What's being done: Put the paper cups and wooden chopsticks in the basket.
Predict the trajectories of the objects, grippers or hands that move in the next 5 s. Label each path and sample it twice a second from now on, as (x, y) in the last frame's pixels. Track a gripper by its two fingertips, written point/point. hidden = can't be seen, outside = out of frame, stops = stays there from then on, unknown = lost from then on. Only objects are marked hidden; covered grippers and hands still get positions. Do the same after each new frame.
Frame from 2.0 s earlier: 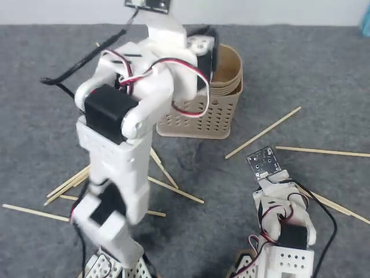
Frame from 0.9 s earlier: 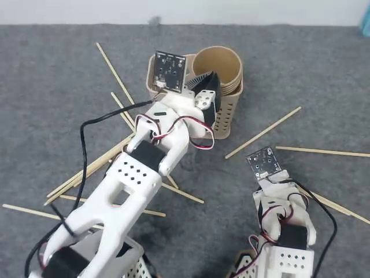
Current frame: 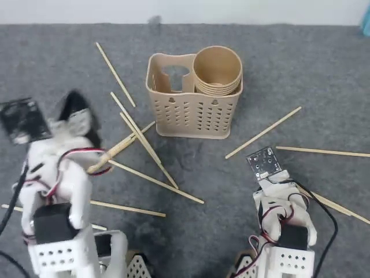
wooden chopstick: (306, 192) (306, 192) (306, 192) (306, 192) (306, 192) (306, 192) (306, 192) (306, 192) (312, 196) (320, 201) (311, 184)
left gripper: (71, 91)/(76, 91) (75, 158)/(81, 158) (84, 160)/(90, 159) (86, 159)/(91, 158) (86, 162)/(91, 161) (85, 165)/(90, 165) (82, 170)/(87, 169) (78, 174)/(84, 173) stops
right gripper: (275, 190)/(280, 188) (275, 190)/(280, 188) (275, 190)/(280, 188) (272, 190)/(277, 188) (275, 190)/(280, 188) (276, 189)/(282, 186) (274, 184)/(281, 180) (272, 179)/(280, 173) (279, 175)/(285, 170) (287, 172)/(292, 168) (285, 148)/(290, 146)

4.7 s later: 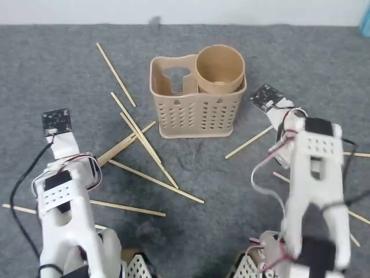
wooden chopstick: (323, 203) (304, 172) (277, 127) (238, 60) (198, 41) (189, 58) (189, 75) (194, 72) stops
right gripper: (291, 170)/(295, 167) (281, 133)/(287, 131) (270, 87)/(277, 86) (258, 25)/(267, 24) (208, 3)/(215, 2) (191, 17)/(198, 17) (186, 50)/(194, 49) (195, 37)/(221, 31) (276, 95)/(299, 94) (290, 165)/(308, 158) (290, 181)/(304, 173)

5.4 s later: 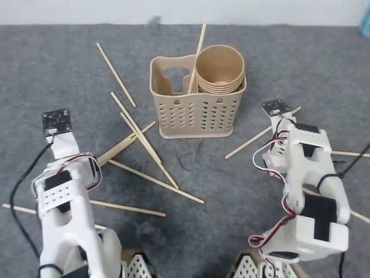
wooden chopstick: (324, 199) (320, 211) (321, 212) (323, 215) (325, 218) hidden (294, 140) (254, 79) (209, 43) (187, 58) (190, 80)
right gripper: (287, 184)/(298, 175) (290, 186)/(294, 183) (293, 188)/(297, 185) (302, 186)/(306, 183) (313, 184)/(318, 181) (340, 165)/(345, 165) (325, 107)/(332, 109) (280, 36)/(289, 38) (222, 0)/(232, 0) (187, 8)/(194, 8) (191, 47)/(199, 46)

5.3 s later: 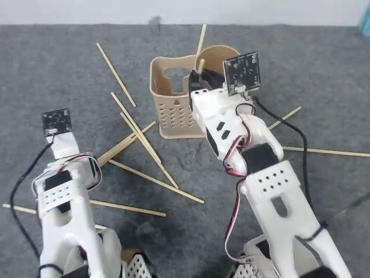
right gripper: (194, 71)/(203, 69) (202, 69)/(221, 64) (256, 87)/(284, 85) (299, 134)/(321, 132) (292, 159)/(309, 147) (290, 155)/(302, 144) (291, 154)/(299, 146) (293, 153)/(297, 148) (306, 153)/(310, 149) (323, 154)/(327, 150) (345, 163)/(349, 160)

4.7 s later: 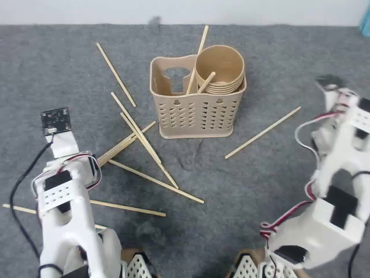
wooden chopstick: hidden hidden hidden hidden hidden hidden (310, 137) (231, 53) (197, 43) (178, 82) (177, 85)
right gripper: (330, 154)/(334, 151) (355, 169)/(360, 167) (357, 169)/(368, 166) (356, 168)/(361, 166) (364, 161)/(369, 159) (351, 127)/(357, 127) (339, 93)/(346, 94) (274, 17)/(282, 17) (222, 0)/(230, 0) (186, 45)/(193, 45) (167, 67)/(187, 61)

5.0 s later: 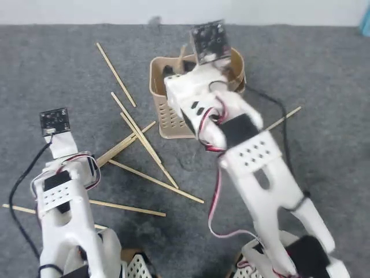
wooden chopstick: (177, 85) (186, 77) stops
wooden chopstick: (116, 75) (116, 75) (116, 75) (116, 75) (116, 75) (116, 75) (116, 75) (114, 78) (109, 91) (104, 104) (101, 122)
wooden chopstick: (136, 127) (136, 127) (136, 127) (136, 127) (136, 127) (136, 127) (136, 128) (136, 129) (127, 131) (119, 134) (112, 136)
left gripper: (77, 175)/(83, 174) (77, 175)/(83, 174) (76, 169)/(82, 168) (74, 137)/(80, 135) (83, 101)/(96, 97) (94, 86)/(110, 81) (106, 89)/(120, 84) (113, 94)/(123, 91) (108, 103)/(116, 101) (103, 113)/(109, 111) (98, 125)/(103, 124)
right gripper: (167, 67)/(187, 61) (250, 79)/(282, 78) (299, 163)/(319, 165) (287, 185)/(301, 187) (284, 188)/(297, 189) stops

